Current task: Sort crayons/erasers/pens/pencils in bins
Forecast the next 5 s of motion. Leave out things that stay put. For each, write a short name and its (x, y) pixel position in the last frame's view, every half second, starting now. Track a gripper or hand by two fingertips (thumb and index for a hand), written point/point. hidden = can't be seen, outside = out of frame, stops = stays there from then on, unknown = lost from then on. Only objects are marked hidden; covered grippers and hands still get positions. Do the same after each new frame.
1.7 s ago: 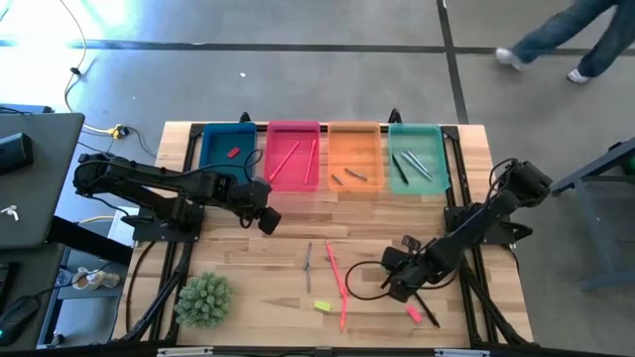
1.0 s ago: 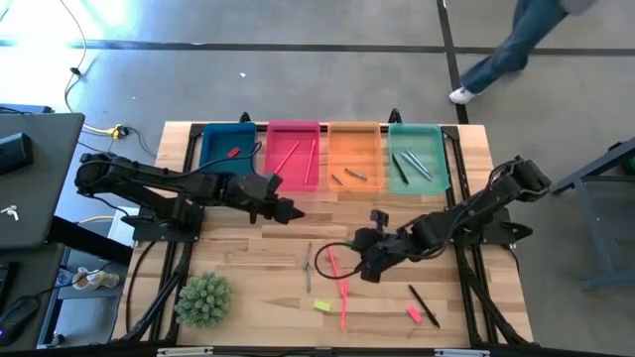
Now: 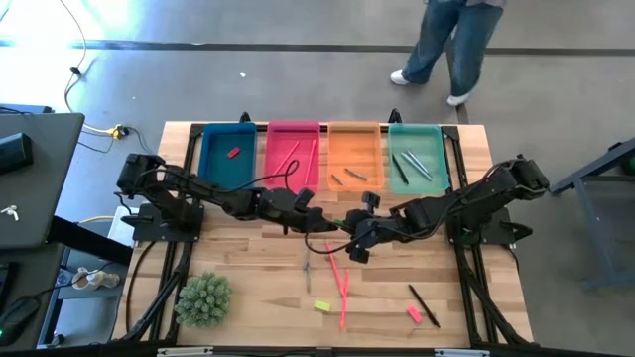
green eraser: (340, 223) (339, 222) (336, 220) (335, 220) (335, 220) (335, 220) (329, 212) (312, 184) hidden hidden hidden
hand on the right: outside (500, 23)/(508, 33) (492, 48)/(496, 59) (492, 70)/(494, 81) (507, 77)/(509, 85) (509, 74)/(512, 81) outside outside outside outside outside
robot's left gripper: (332, 230)/(338, 229) (335, 226)/(339, 226) (336, 226)/(339, 226) (336, 224)/(339, 224) (337, 223)/(338, 223) (338, 223)/(338, 223) (334, 217)/(334, 217) (301, 173)/(301, 173) (244, 152)/(244, 152) (229, 173)/(229, 174) (232, 175)/(234, 176)
robot's right gripper: (342, 228)/(343, 224) (341, 226)/(342, 222) (341, 226)/(342, 222) (340, 227)/(341, 223) (340, 227)/(341, 223) (340, 228)/(341, 223) (339, 232)/(342, 219) (338, 225)/(343, 212) (337, 206)/(344, 195) (337, 198)/(345, 189) (335, 207)/(345, 200)

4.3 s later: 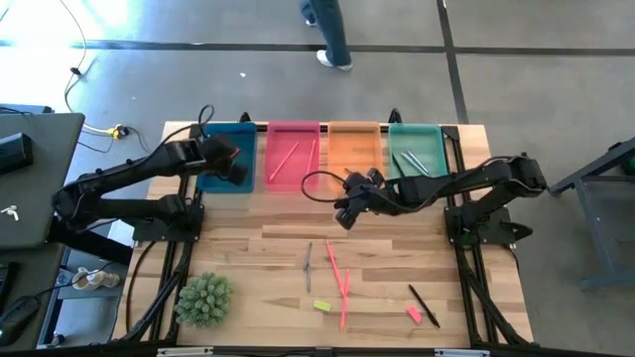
robot's left gripper: (230, 164)/(230, 165) (233, 177)/(233, 177) (229, 173)/(234, 175) (240, 157)/(246, 161) (248, 155)/(253, 159) (248, 155)/(253, 158) (245, 175)/(251, 178) (246, 184)/(252, 187) (247, 188)/(252, 192) stops
robot's right gripper: (337, 200)/(344, 190) (336, 202)/(345, 194) (335, 215)/(345, 208) (323, 214)/(331, 206) (334, 218)/(343, 209) (339, 238)/(348, 229) (347, 264)/(357, 255) (350, 284)/(361, 279) (335, 292)/(346, 288) (331, 289)/(341, 283) (333, 288)/(343, 282)

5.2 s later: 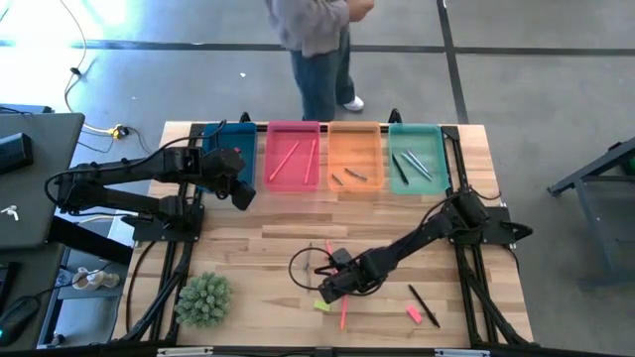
pink pencil: (334, 268) (334, 268) (334, 268) (335, 268) (335, 266) (332, 257) (308, 218) (298, 180) (293, 154) (290, 161) (287, 169)
robot's right gripper: (333, 286)/(343, 280) (337, 280)/(342, 278) (339, 273)/(343, 272) (342, 265)/(346, 265) (344, 264)/(344, 264) (335, 257)/(335, 257) (308, 228)/(309, 228) (291, 162)/(291, 161) (297, 160)/(297, 160) (295, 169)/(298, 168) (296, 171)/(304, 168)

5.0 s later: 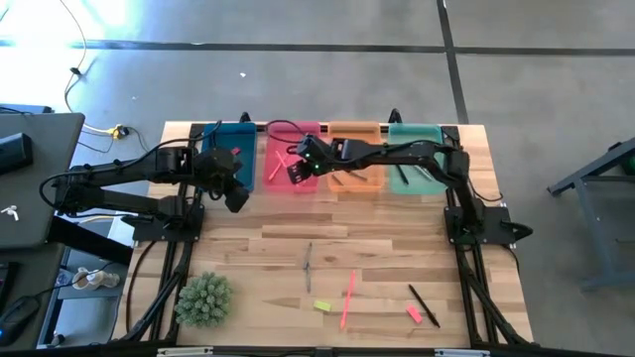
robot's right gripper: (296, 171)/(304, 168) (314, 207)/(319, 199) (339, 249)/(341, 239) (369, 256)/(372, 246) (405, 265)/(411, 256) (427, 286)/(435, 278) (430, 305)/(440, 295) (428, 321)/(439, 312) (431, 323)/(441, 315) (433, 320)/(435, 319) (431, 316)/(432, 315)

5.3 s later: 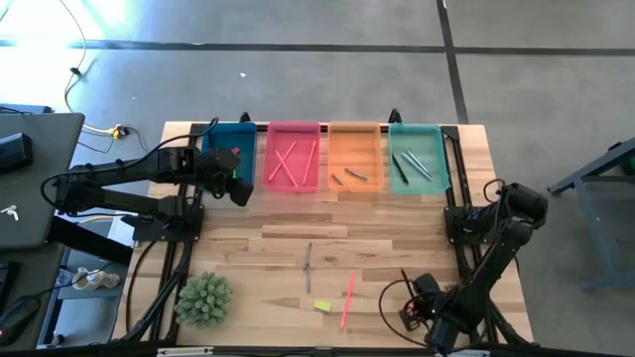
black pen: (412, 293) (400, 241) hidden hidden hidden hidden (402, 165) stops
robot's left gripper: (244, 187)/(250, 190) (244, 185)/(250, 189) (245, 181)/(251, 185) (256, 175)/(260, 180) (267, 171)/(272, 175) (272, 178)/(280, 185) (287, 192)/(294, 200) (293, 186)/(299, 194) (289, 191)/(296, 198) (291, 203)/(302, 210) (293, 225)/(304, 231)
robot's right gripper: (416, 307)/(417, 307) (401, 253)/(402, 252) (406, 190)/(407, 190) (421, 161)/(422, 161) (430, 154)/(431, 153) (420, 162)/(421, 162) (416, 169)/(417, 168) (415, 171)/(418, 168) (415, 166)/(421, 160) (415, 152)/(422, 147) (414, 150)/(421, 145)

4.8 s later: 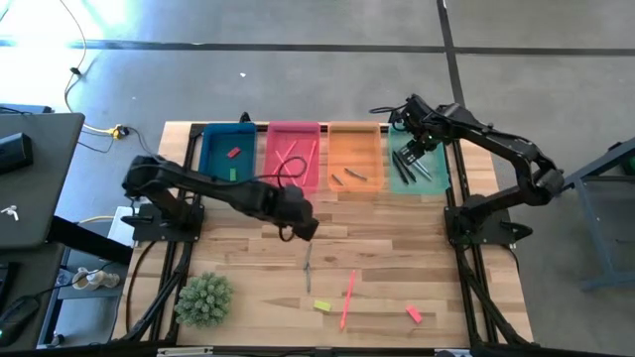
gray crayon: (308, 256) (308, 256) hidden hidden hidden hidden hidden hidden (343, 163) stops
robot's left gripper: (293, 217)/(304, 223) (292, 231)/(304, 237) (302, 245)/(313, 251) (298, 244)/(307, 250) (298, 245)/(300, 248) (300, 247)/(300, 247) (312, 234)/(313, 235) (346, 185)/(346, 185) (343, 153)/(343, 153) (344, 150)/(344, 151) (348, 161)/(348, 161)
robot's right gripper: (415, 151)/(422, 146) (413, 149)/(420, 144) (413, 149)/(420, 144) (412, 148)/(419, 143) (412, 148)/(419, 144) (412, 150)/(419, 145) (413, 152)/(419, 147) (408, 156)/(415, 151) (401, 163)/(408, 159) (393, 171)/(401, 168) (390, 178)/(398, 176)

